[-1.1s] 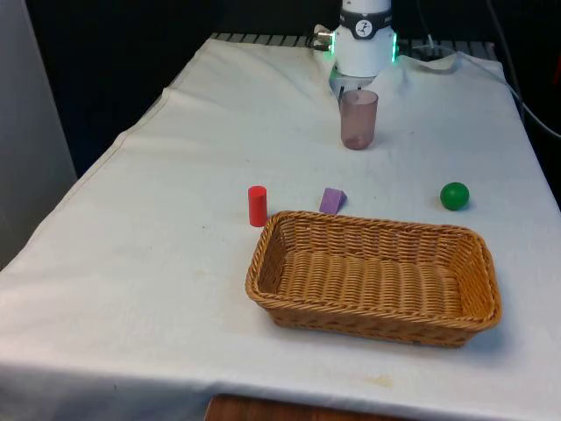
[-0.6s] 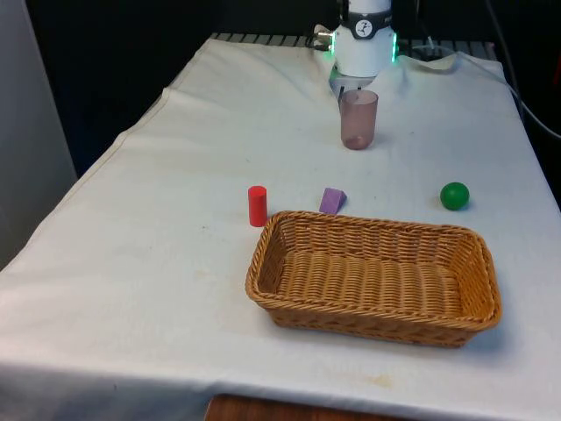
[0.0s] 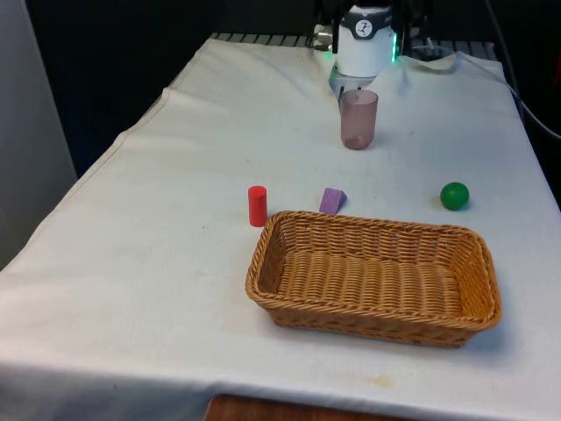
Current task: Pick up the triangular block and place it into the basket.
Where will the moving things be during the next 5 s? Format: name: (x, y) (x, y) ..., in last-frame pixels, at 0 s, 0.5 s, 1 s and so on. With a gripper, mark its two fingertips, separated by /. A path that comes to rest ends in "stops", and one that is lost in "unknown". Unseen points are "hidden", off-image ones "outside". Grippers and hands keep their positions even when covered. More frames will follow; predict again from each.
purple triangular block: (333, 202) (333, 202) (333, 202) (333, 202) (333, 202) (333, 202) (333, 202) (326, 200) (325, 178) (322, 178) (317, 194)
black two-finger gripper: (335, 53)/(403, 55) (330, 80)/(395, 83) (324, 107)/(387, 111) (316, 136)/(376, 144) (308, 159)/(365, 170) (302, 180)/(357, 192) (303, 198)/(345, 208) (313, 203)/(334, 209) (312, 183)/(336, 188) (307, 185)/(332, 189) (302, 200)/(328, 206)

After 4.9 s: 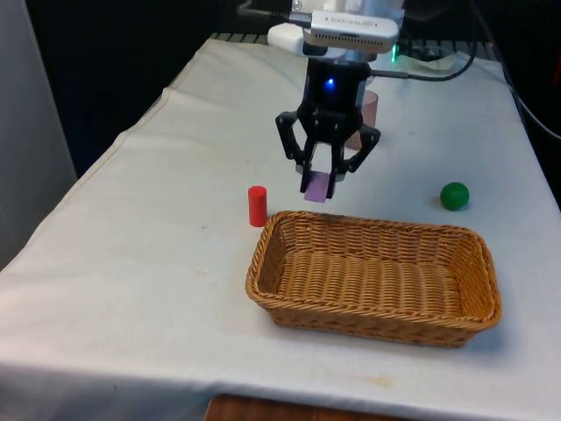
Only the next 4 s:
purple triangular block: (317, 186) (314, 228) (331, 269) (326, 274) stops
black two-finger gripper: (302, 192)/(329, 197) (299, 232)/(324, 240) (315, 275)/(341, 282) (307, 271)/(360, 286) (302, 263)/(373, 281) (308, 231)/(382, 246) (314, 198)/(387, 211) (319, 166)/(390, 177) (323, 146)/(392, 156)

